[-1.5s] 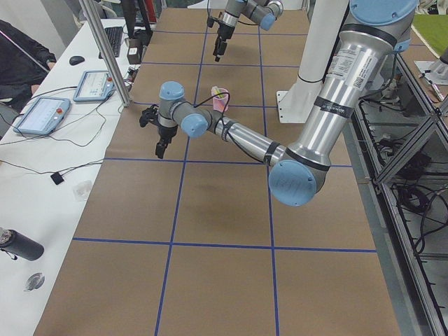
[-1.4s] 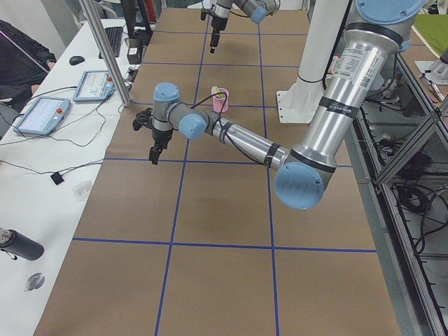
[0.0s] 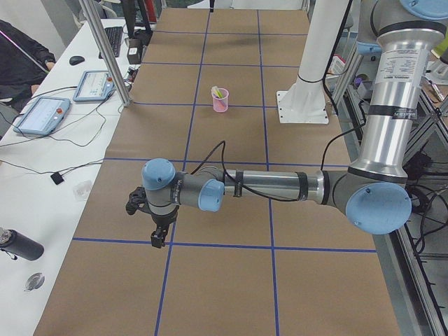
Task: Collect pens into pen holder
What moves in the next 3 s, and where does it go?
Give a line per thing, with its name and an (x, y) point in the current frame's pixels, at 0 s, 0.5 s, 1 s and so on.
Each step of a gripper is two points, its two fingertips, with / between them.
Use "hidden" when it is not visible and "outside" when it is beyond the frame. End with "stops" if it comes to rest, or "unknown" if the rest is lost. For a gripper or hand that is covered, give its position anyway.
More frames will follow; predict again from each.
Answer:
robot's left gripper: (162, 244)/(173, 222) (181, 234)/(189, 210) (188, 230)/(195, 207) stops
robot's right gripper: (211, 15)/(212, 9) (217, 13)/(218, 8) (221, 10)/(222, 6) (225, 9)/(226, 4) stops

